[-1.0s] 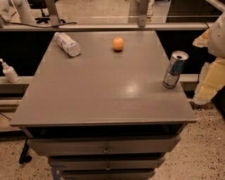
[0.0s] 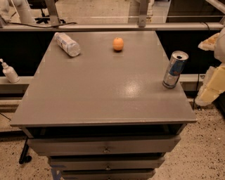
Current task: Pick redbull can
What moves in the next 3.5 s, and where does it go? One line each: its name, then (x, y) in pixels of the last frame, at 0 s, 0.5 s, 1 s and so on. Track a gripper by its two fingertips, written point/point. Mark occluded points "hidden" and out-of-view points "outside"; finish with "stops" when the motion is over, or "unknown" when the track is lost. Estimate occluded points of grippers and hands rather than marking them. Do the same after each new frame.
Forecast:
blue and silver Red Bull can: (175, 69) (175, 69) (175, 69) (175, 69) (175, 69) (175, 69) (174, 66) (173, 64)
robot gripper: (199, 102)/(200, 46) (199, 100)/(209, 50) (195, 97)/(214, 55) (184, 93)/(208, 61) (173, 89)/(197, 66) (165, 80)/(178, 70) (164, 75)/(174, 68) (163, 72)/(173, 66)

